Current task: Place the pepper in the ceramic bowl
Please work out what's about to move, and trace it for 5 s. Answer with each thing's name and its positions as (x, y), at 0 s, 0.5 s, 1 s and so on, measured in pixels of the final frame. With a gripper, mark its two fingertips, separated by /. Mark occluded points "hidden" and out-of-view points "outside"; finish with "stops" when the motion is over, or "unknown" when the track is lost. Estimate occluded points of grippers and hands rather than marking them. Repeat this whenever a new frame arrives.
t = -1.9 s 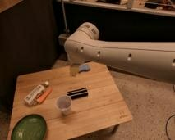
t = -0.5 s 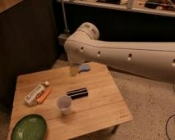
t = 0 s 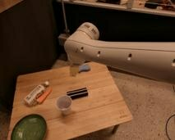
robot's right gripper: (72, 74)/(72, 52) (72, 74)/(72, 52) (72, 74)/(72, 52) (72, 74)/(72, 52) (72, 74)/(72, 52) (72, 74)/(72, 52) (72, 74)/(72, 52) (72, 74)/(72, 52) (71, 74)/(70, 53) (68, 74)/(65, 54) (66, 76)/(61, 57)

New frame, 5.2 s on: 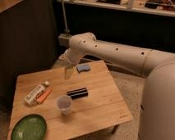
robot's right gripper: (65, 78)/(59, 59) (62, 80)/(56, 62) (61, 82)/(54, 65) (58, 86)/(50, 69) (54, 86)/(49, 77) (52, 93)/(45, 82) (51, 96)/(42, 84) (50, 97)/(40, 86) (49, 99)/(40, 88) (48, 98)/(41, 90) (47, 99)/(41, 91)

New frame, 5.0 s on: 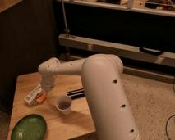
orange carrot-shaped pepper: (44, 96) (44, 96) (44, 96) (44, 96) (44, 96) (44, 96) (42, 94) (39, 93) (36, 92) (33, 96) (31, 97)
white labeled bottle: (36, 94) (36, 94) (36, 94) (35, 93) (33, 92) stops
robot's right gripper: (47, 99)/(41, 91) (46, 99)/(39, 92) (44, 100)/(37, 93) (45, 101)/(37, 94) (46, 103)/(36, 93) (44, 101)/(38, 96) (42, 99)/(40, 98) (42, 91)/(41, 89) (37, 91)/(36, 89) (32, 98)/(30, 96) (31, 99)/(29, 97)

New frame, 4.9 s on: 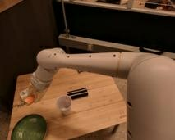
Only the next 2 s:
orange carrot-shaped pepper: (33, 96) (23, 101) (22, 110) (21, 118) (20, 124)
robot's right gripper: (32, 98)/(30, 96) (21, 104)/(18, 102) (23, 114)/(16, 108) (28, 125)/(7, 111) (25, 127)/(1, 114)

